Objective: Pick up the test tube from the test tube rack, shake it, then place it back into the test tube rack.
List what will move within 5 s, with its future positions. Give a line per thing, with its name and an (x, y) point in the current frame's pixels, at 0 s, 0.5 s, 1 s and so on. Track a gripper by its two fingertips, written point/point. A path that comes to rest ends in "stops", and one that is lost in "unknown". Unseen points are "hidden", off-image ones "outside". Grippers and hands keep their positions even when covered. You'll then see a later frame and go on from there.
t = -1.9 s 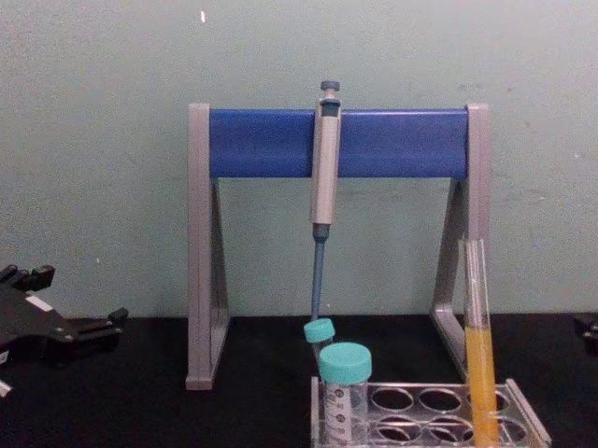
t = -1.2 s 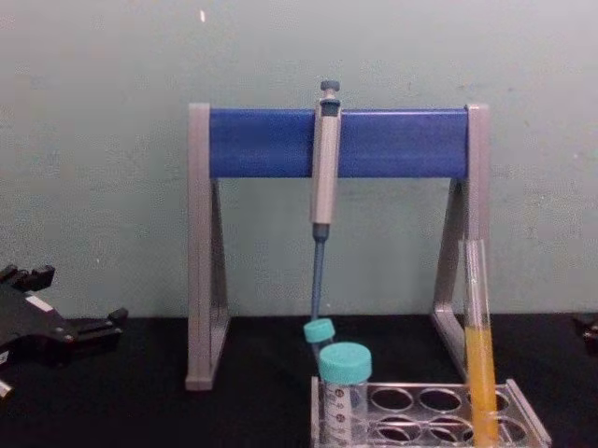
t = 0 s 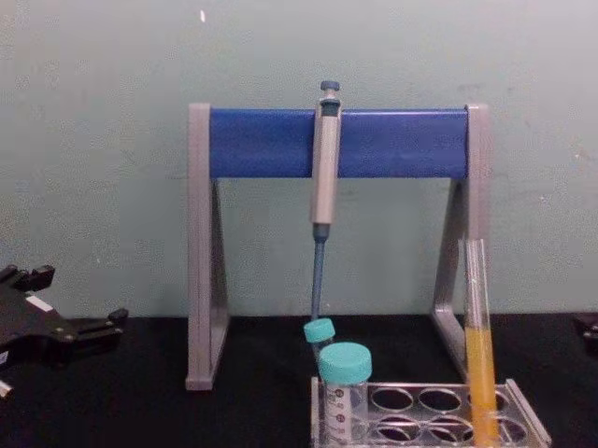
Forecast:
robot's right gripper: (581, 321)/outside (581, 321)/outside (578, 315)/outside (577, 303)/outside (582, 312)/outside (561, 335)/outside (511, 332)/(578, 313) (477, 330)/(542, 314) (455, 334)/(519, 318) (441, 331)/(504, 316) (432, 334)/(496, 318)

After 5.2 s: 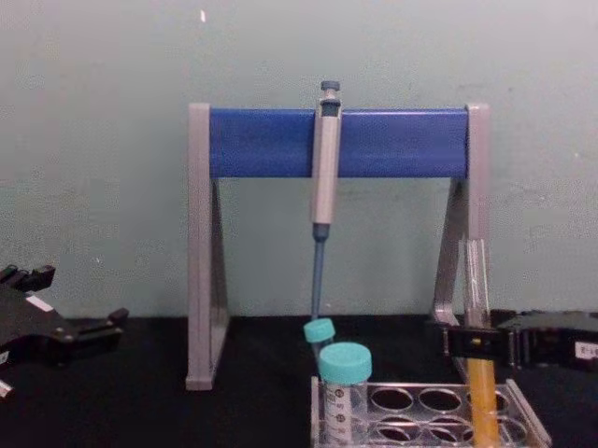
glass test tube with orange liquid: (480, 356) (480, 356) (480, 356) (479, 356) (478, 355) (481, 353) (487, 342) (489, 319) (488, 291) (486, 263) (476, 254)
robot's right gripper: (432, 334)/(495, 318) (434, 332)/(494, 318) (449, 328)/(480, 320) (459, 326)/(474, 322) (459, 325)/(474, 321) (460, 326)/(475, 320) (471, 314)/(486, 309) (473, 294)/(488, 289) (472, 261)/(487, 256) (475, 229)/(490, 225) (455, 226)/(470, 221)

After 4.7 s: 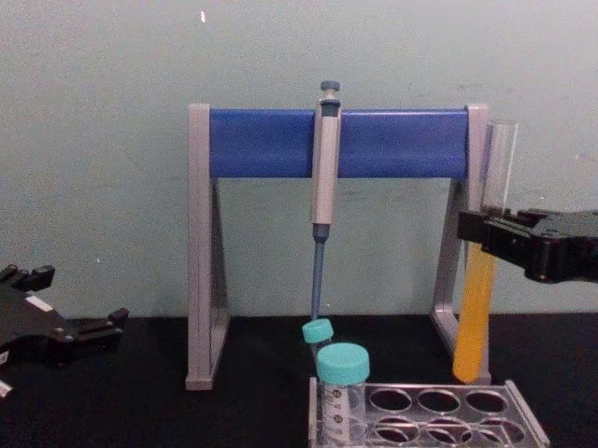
glass test tube with orange liquid: (484, 251) (471, 256) (471, 256) (464, 245) (456, 235) (479, 237) (475, 250) (434, 249) (440, 239) (486, 240) (487, 254)
robot's right gripper: (467, 222)/(482, 217) (454, 227)/(469, 222) (454, 227)/(469, 222) (431, 227)/(446, 221) (419, 208)/(434, 203) (473, 206)/(488, 202) (467, 225)/(481, 219) (409, 222)/(424, 216) (420, 214)/(434, 209) (480, 214)/(494, 208) (482, 227)/(497, 220)

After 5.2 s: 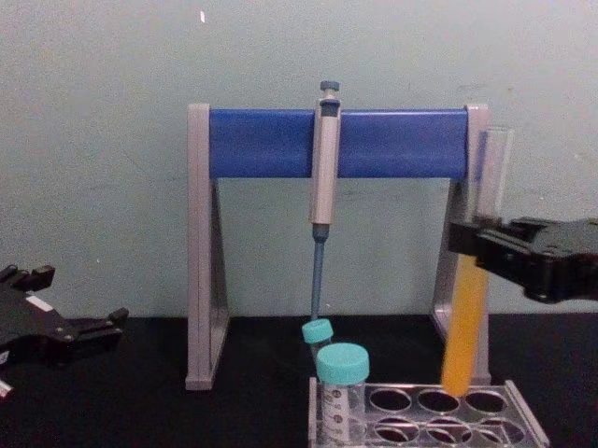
glass test tube with orange liquid: (475, 262) (437, 241) (457, 236) (473, 243) (462, 243) (461, 240) (462, 253) (467, 276) (466, 280) (461, 285) (459, 296)
robot's right gripper: (457, 233)/(472, 227) (397, 211)/(412, 205) (448, 208)/(463, 203) (464, 222)/(479, 216) (443, 214)/(458, 208) (444, 214)/(459, 207) (445, 227)/(461, 220) (450, 252)/(465, 244) (451, 255)/(465, 248) (446, 259)/(460, 252) (445, 268)/(459, 261)

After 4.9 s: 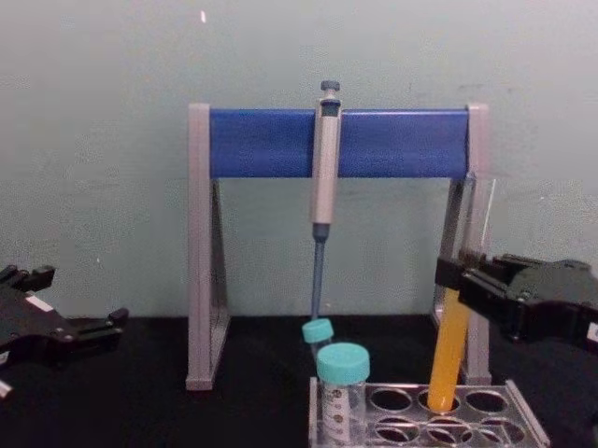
glass test tube with orange liquid: (460, 294) (457, 302) (455, 313) (455, 324) (452, 334) (449, 345) (448, 355) (449, 359) (449, 358) (428, 356) (429, 356)
robot's right gripper: (444, 267)/(459, 260) (442, 276)/(456, 269) (439, 287)/(453, 279) (440, 297)/(454, 290) (436, 309)/(450, 301) (433, 321)/(447, 312) (431, 334)/(444, 325) (431, 337)/(445, 328) (419, 343)/(451, 323) (409, 345)/(466, 309) (438, 298)/(501, 272)

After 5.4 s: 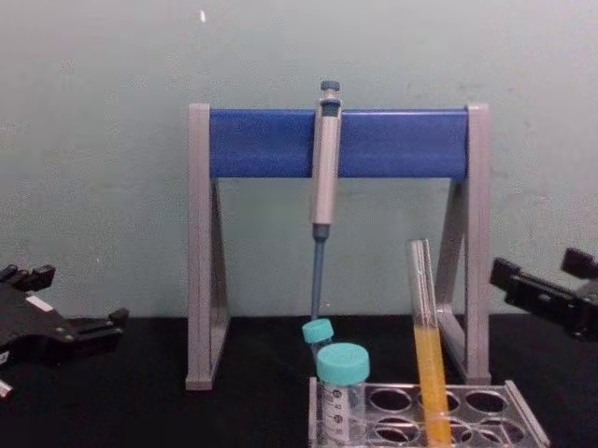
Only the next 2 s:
robot's right gripper: (497, 271)/(567, 258) (544, 301)/outside (549, 339)/outside stops

